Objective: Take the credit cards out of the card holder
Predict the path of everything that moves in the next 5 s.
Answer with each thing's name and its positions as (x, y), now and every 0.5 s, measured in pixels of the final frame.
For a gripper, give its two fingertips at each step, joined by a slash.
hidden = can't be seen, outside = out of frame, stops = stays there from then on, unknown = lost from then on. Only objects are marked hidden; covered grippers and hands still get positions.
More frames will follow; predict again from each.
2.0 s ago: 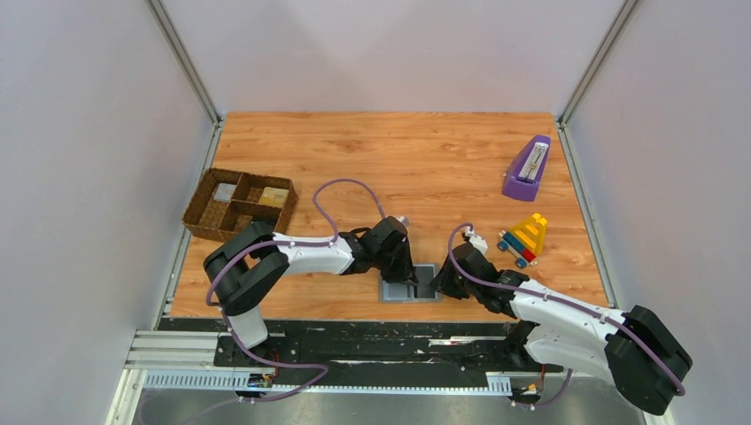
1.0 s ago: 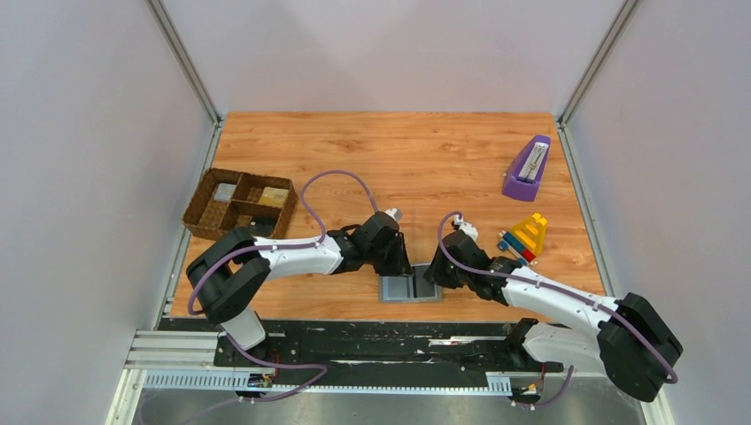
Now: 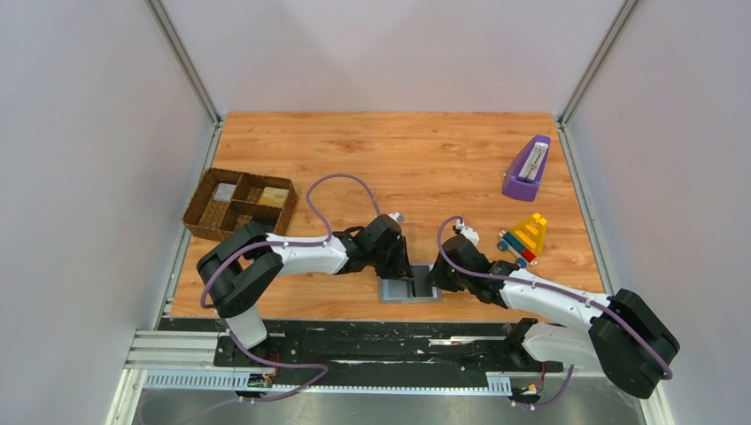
black credit card: (422, 281) (422, 281) (421, 281) (414, 281) (405, 281) (401, 278) (398, 276) (398, 277) hidden (395, 279) (395, 279)
robot's left gripper: (408, 277)/(414, 277) (411, 277)/(415, 276) (411, 278)/(411, 278) (406, 276)/(406, 276) (396, 276)/(396, 276) (391, 270)/(391, 270) (390, 270)/(390, 270) (392, 271)/(392, 271) (384, 273)/(387, 273) (381, 275)/(390, 274) (385, 278)/(393, 277)
robot's right gripper: (427, 279)/(431, 280) (427, 279)/(430, 279) (427, 279)/(431, 280) (428, 278)/(431, 279) (428, 278)/(431, 279) (426, 271)/(431, 273) (406, 272)/(418, 271) (387, 292)/(405, 284) (391, 285)/(405, 281) (403, 276)/(412, 276) (403, 281)/(409, 282)

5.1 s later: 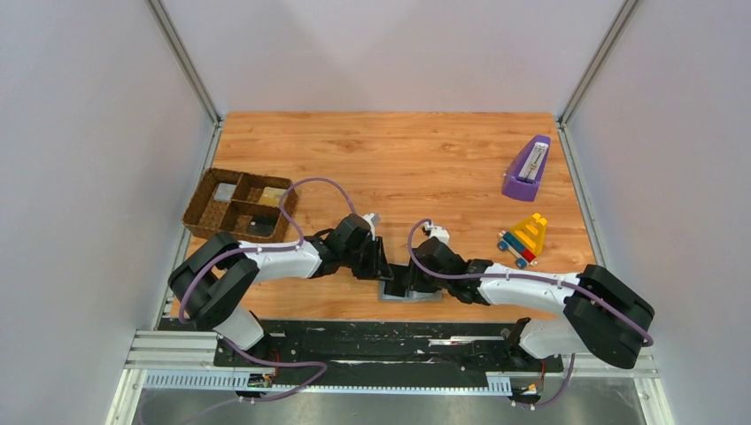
black credit card: (395, 279) (397, 279) (399, 280) (400, 281) (397, 281) (393, 277) (387, 271) (377, 262) (378, 258) hidden (394, 247)
robot's left gripper: (386, 278)/(393, 277) (388, 277)/(391, 277) (392, 278)/(394, 277) (393, 279)/(397, 278) (391, 279)/(397, 278) (391, 277)/(393, 276) (384, 273)/(384, 273) (374, 260)/(374, 260) (376, 257)/(376, 257) (365, 265)/(380, 249) (354, 249)/(372, 242)
robot's right gripper: (403, 282)/(408, 282) (404, 282)/(407, 282) (404, 280)/(407, 280) (404, 280)/(407, 280) (400, 281)/(403, 281) (399, 282)/(402, 282) (405, 281)/(409, 281) (386, 276)/(392, 269) (378, 278)/(385, 266) (387, 263)/(387, 263) (398, 253)/(398, 253)

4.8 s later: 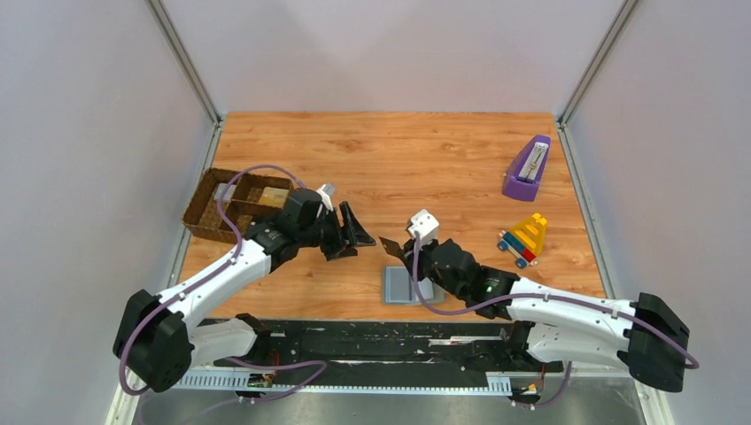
black credit card: (392, 248) (398, 244) (402, 233) (398, 229) (384, 221) (322, 197) (272, 203) (259, 215) (260, 216) stops
robot's left gripper: (357, 252)/(375, 241) (357, 243)/(374, 241) (373, 237)/(383, 234) (385, 233)/(385, 233) (366, 220)/(366, 220) (311, 199)/(311, 199) (258, 207)/(258, 207) (248, 215)/(248, 215) (250, 212)/(250, 212) (253, 214)/(253, 214) (258, 218)/(258, 218)
robot's right gripper: (397, 253)/(397, 253) (403, 249)/(403, 249) (408, 239)/(408, 239) (409, 239)/(409, 239) (408, 241)/(415, 243) (422, 251)/(434, 249) (424, 265)/(438, 259) (425, 268)/(441, 261) (426, 263)/(443, 256) stops

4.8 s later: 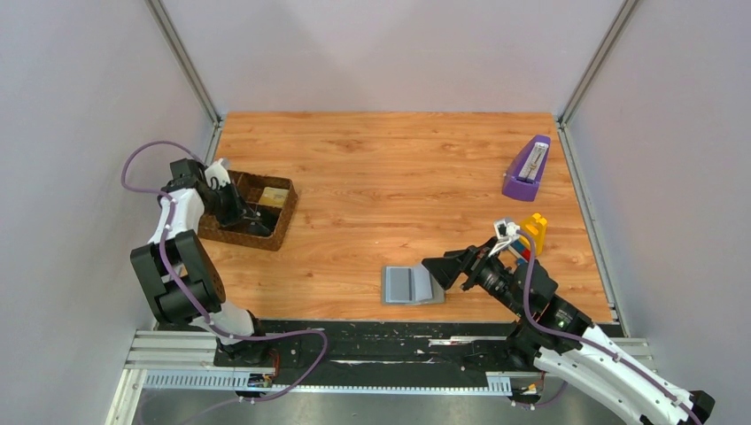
robot's left gripper: (258, 218)/(258, 218) (257, 222)/(260, 220) (254, 226)/(260, 223) (251, 225)/(258, 222) (250, 228)/(256, 224) (240, 220)/(254, 212) (247, 199)/(275, 189) (301, 210)/(325, 209) (323, 234)/(339, 226) (318, 239)/(336, 233) (325, 247)/(344, 242)
robot's right gripper: (424, 261)/(444, 254) (424, 260)/(444, 253) (424, 258)/(445, 252) (425, 254)/(448, 252) (427, 250)/(451, 250) (431, 248)/(456, 254) (429, 261)/(454, 268) (405, 268)/(420, 271) (391, 274)/(411, 278) (386, 280)/(407, 282) (388, 280)/(406, 281)

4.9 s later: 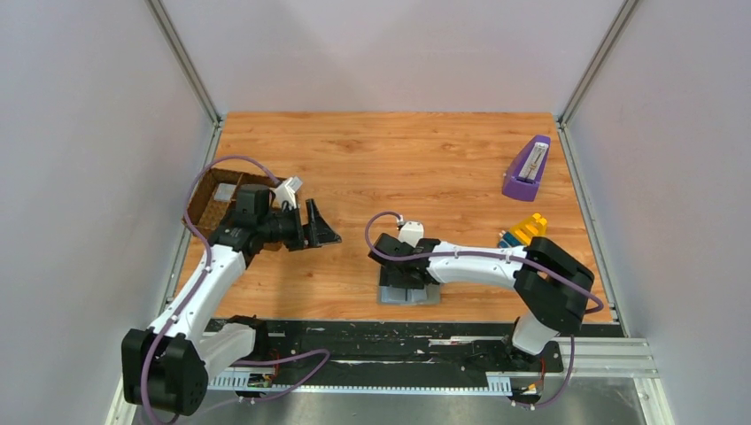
dark grey credit card: hidden hidden hidden hidden hidden hidden hidden (392, 288) (403, 278) stops
robot's left gripper: (322, 244)/(341, 239) (342, 255)/(358, 252) (363, 264)/(376, 262) (376, 271)/(387, 269) (363, 263)/(376, 262) (353, 265)/(367, 265) (349, 267)/(363, 266) (351, 267)/(364, 267) (365, 272)/(376, 270) (382, 273)/(391, 273) (410, 283)/(417, 283)
robot's right gripper: (388, 280)/(407, 281) (389, 279)/(401, 281) (397, 276)/(406, 277) (402, 277)/(409, 278) (393, 275)/(407, 277) (391, 280)/(406, 281) (395, 280)/(396, 280) (394, 278)/(394, 278) (415, 271)/(415, 271) (424, 277)/(425, 277) (429, 277)/(432, 278)

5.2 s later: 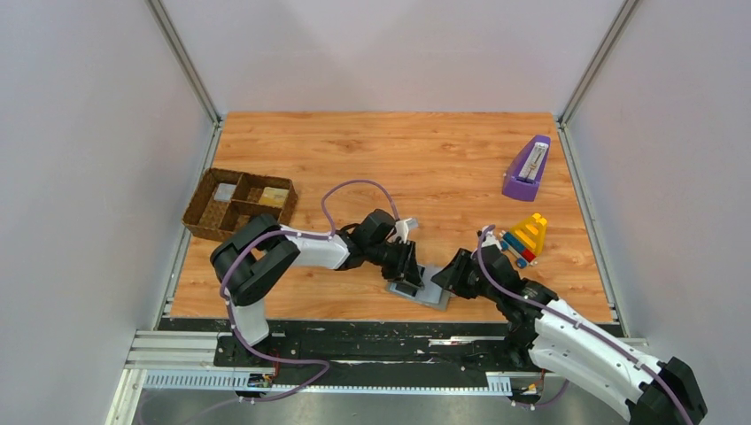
robot's left gripper: (418, 287)/(425, 287) (423, 291)/(429, 291) (421, 285)/(428, 285) (398, 272)/(406, 271) (394, 279)/(400, 279) (393, 286)/(397, 285) (392, 287)/(396, 287) (392, 288)/(396, 287) (390, 282)/(395, 282) (398, 277)/(403, 277) (399, 280)/(403, 280)
robot's right gripper: (433, 279)/(439, 281) (433, 267)/(438, 269) (430, 278)/(434, 280) (430, 281)/(433, 283) (425, 279)/(429, 281) (422, 280)/(426, 281) (417, 280)/(420, 281) stops

